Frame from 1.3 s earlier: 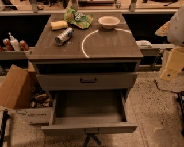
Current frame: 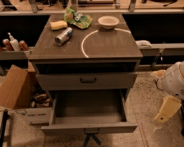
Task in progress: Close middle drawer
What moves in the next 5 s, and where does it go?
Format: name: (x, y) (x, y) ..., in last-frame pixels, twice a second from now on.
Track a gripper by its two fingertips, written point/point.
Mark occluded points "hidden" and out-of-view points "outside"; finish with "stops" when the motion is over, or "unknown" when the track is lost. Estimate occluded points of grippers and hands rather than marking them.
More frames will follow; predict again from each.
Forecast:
robot gripper: (151, 74)/(155, 122) (147, 80)/(149, 127) (142, 86)/(144, 132) (137, 93)/(139, 138) (134, 105)/(136, 144) (132, 115)/(134, 146) (131, 120)/(132, 145) (130, 124)/(130, 143) (128, 128)/(128, 140) (127, 130)/(127, 137) (124, 134)/(124, 138)

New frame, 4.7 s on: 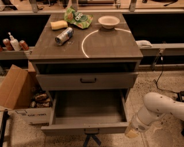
gray drawer with black handle: (90, 113) (90, 113) (90, 113) (90, 111) (89, 109) (89, 107) (89, 104) (89, 99) (89, 97) (89, 92) (89, 91)
robot gripper: (126, 131)/(126, 136) (124, 135)/(124, 139) (122, 136)/(122, 139) (120, 132)/(120, 135) (118, 128)/(118, 131) (118, 127)/(118, 130) (119, 124)/(118, 127) (118, 118)/(118, 121) (115, 109)/(114, 111) (113, 104)/(112, 107) (110, 100)/(109, 103)

